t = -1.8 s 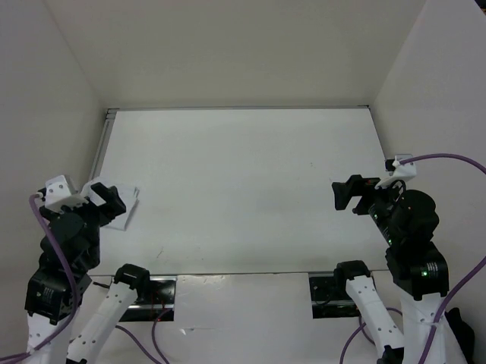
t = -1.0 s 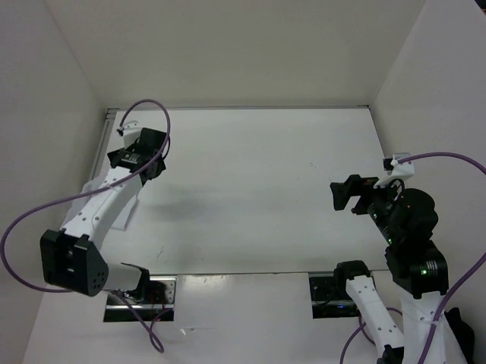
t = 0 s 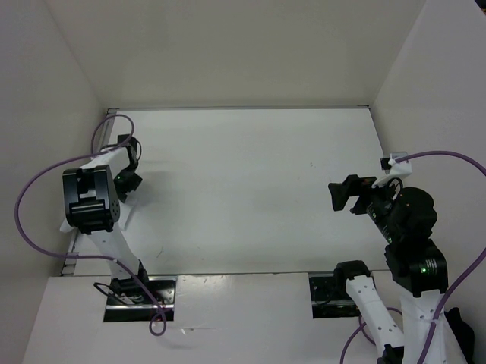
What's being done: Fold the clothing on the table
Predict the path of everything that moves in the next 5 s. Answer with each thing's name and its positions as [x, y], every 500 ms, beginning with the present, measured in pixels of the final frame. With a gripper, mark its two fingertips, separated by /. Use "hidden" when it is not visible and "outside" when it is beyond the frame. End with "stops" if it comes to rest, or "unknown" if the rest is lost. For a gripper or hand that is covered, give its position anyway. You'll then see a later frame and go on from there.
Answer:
white cloth garment: [102, 209] [134, 194] [209, 170] [222, 171] stops
robot's left gripper: [122, 201]/[132, 191] [138, 191]/[138, 191] [227, 174]/[227, 174] [207, 156]/[233, 152] [212, 197]/[233, 203] [211, 200]/[229, 204] [216, 201]/[235, 204] [223, 198]/[242, 200] [222, 201]/[240, 202] [221, 202]/[237, 204] [224, 202]/[235, 203]
robot's right gripper: [329, 181]/[359, 179] [331, 183]/[361, 180] [333, 184]/[364, 181] [334, 185]/[365, 182] [335, 186]/[366, 183] stops

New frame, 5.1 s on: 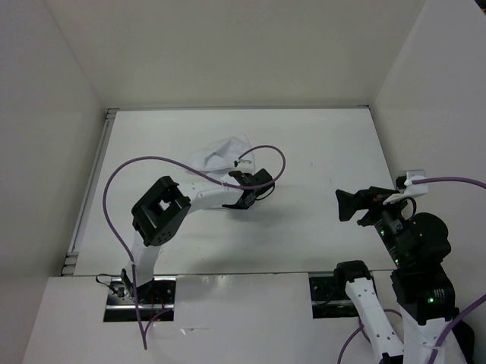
white cloth garment: [222, 171] [224, 171] [219, 190] [211, 211] [206, 222] [206, 222] [206, 222] [206, 222] [207, 218] [223, 201] [234, 190]
robot's left gripper: [225, 202]/[236, 203] [236, 203]/[236, 203] [194, 167]/[196, 166] [178, 212]/[201, 203] [178, 208]/[201, 200] [169, 203]/[191, 194] [164, 206]/[186, 195] [164, 208]/[186, 197] [164, 209]/[186, 197] [169, 200]/[194, 190] [180, 165]/[200, 160]
robot's right gripper: [337, 187]/[368, 184] [338, 187]/[369, 185] [339, 188]/[371, 185] [337, 189]/[368, 185] [304, 169]/[327, 156] [243, 201]/[254, 186] [217, 188]/[226, 174] [212, 198]/[219, 188] [216, 192]/[216, 192] [248, 167]/[248, 167] [260, 167]/[272, 156]

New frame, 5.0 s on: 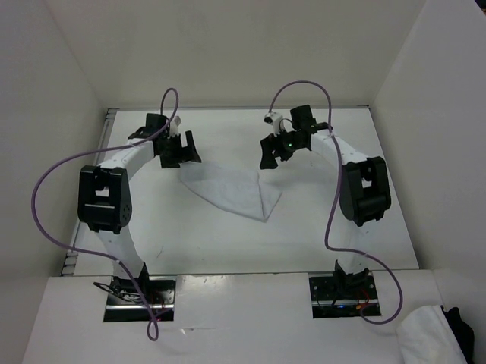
white cloth garment: [234, 190] [234, 190] [234, 190] [234, 191] [236, 193] [238, 196] [243, 151] [247, 138] [264, 178] [276, 209] [276, 209]
robot's left gripper: [180, 165]/[200, 160] [177, 162]/[195, 159] [181, 166]/[195, 164] [189, 166]/[191, 166] [192, 167]/[192, 167] [193, 169]/[193, 169] [199, 132]/[199, 132] [215, 128]/[216, 128] [208, 184]/[214, 184] [208, 194]/[224, 195] [243, 210]/[260, 213]
robot's right gripper: [260, 167]/[272, 156] [257, 177]/[268, 168] [251, 177]/[264, 172] [248, 171]/[261, 167] [247, 175]/[257, 172] [253, 180]/[255, 179] [256, 119]/[256, 119] [279, 123]/[279, 123] [301, 185]/[301, 185] [304, 188]/[304, 188] [303, 188]/[303, 188]

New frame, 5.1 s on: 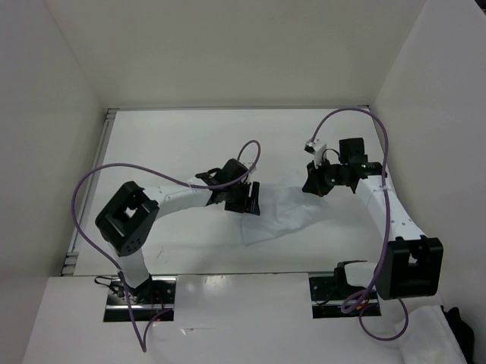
white cloth garment: [276, 209] [276, 209] [276, 208] [266, 201] [265, 206] [264, 200] [260, 195] stops
robot's left gripper: [243, 211]/[259, 212] [244, 203]/[258, 205] [250, 202]/[250, 202] [235, 180]/[235, 180] [226, 196]/[226, 196] [224, 183]/[224, 183] [205, 184]/[222, 183] [218, 169]/[237, 166] [234, 194]/[243, 194] [229, 200]/[238, 200] [227, 201]/[236, 201]
robot's right gripper: [303, 188]/[303, 188] [303, 189]/[303, 189] [304, 188]/[304, 188] [304, 187]/[304, 187] [293, 183]/[293, 183] [289, 171]/[289, 171] [284, 164]/[300, 160] [287, 169]/[303, 162] [292, 187]/[307, 183] [288, 179]/[299, 177] [289, 181]/[291, 181]

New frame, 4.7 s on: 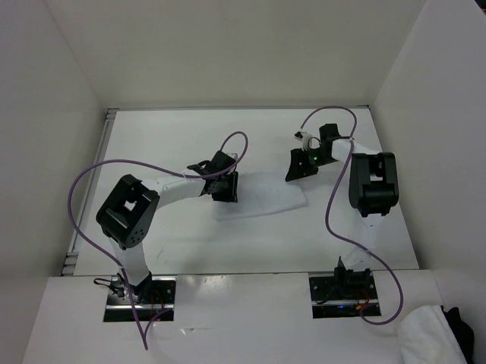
white cloth garment: [257, 193] [264, 194] [270, 195] [275, 192] [267, 191] [261, 192] [260, 193] [259, 194] [258, 193] stops
robot's left gripper: [228, 200]/[237, 200] [224, 200]/[233, 201] [209, 193]/[218, 193] [213, 199]/[223, 199] [226, 202]/[235, 203] [230, 202]/[239, 203] [231, 203]/[240, 204] [231, 203]/[240, 204] [231, 203]/[240, 203] [222, 201]/[232, 201] [232, 175]/[238, 174]
robot's right gripper: [286, 180]/[294, 178] [290, 182]/[290, 182] [299, 179]/[299, 179] [297, 171]/[297, 171] [277, 168]/[277, 168] [252, 169]/[252, 169] [243, 174]/[243, 174] [253, 168]/[253, 168] [245, 183]/[248, 181] [263, 175]/[265, 174] [258, 204]/[258, 204]

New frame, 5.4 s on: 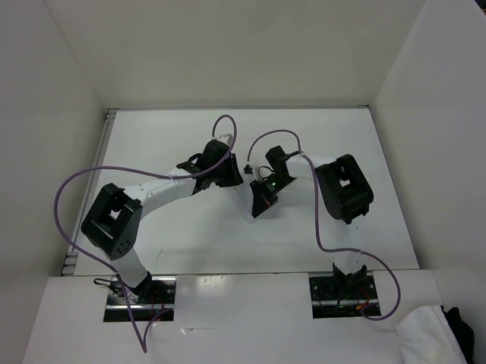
white cloth garment: [256, 193] [256, 193] [252, 195] [241, 200] [241, 201] [237, 201] stops
robot's left gripper: [237, 181]/[243, 180] [252, 183]/[252, 183] [246, 196]/[246, 196] [233, 197]/[235, 197] [228, 210]/[229, 210] [216, 194]/[220, 193] [213, 202]/[215, 201] [210, 199]/[212, 199] [209, 199]/[211, 198] [208, 185]/[209, 185] [219, 196]/[219, 196]
robot's right gripper: [253, 216]/[253, 216] [277, 188]/[277, 188] [287, 185]/[287, 185] [261, 207]/[261, 207] [256, 217]/[256, 217] [257, 212]/[257, 212] [258, 216]/[258, 216] [237, 209]/[237, 209] [227, 218]/[227, 218] [241, 206]/[241, 206] [239, 179]/[239, 179]

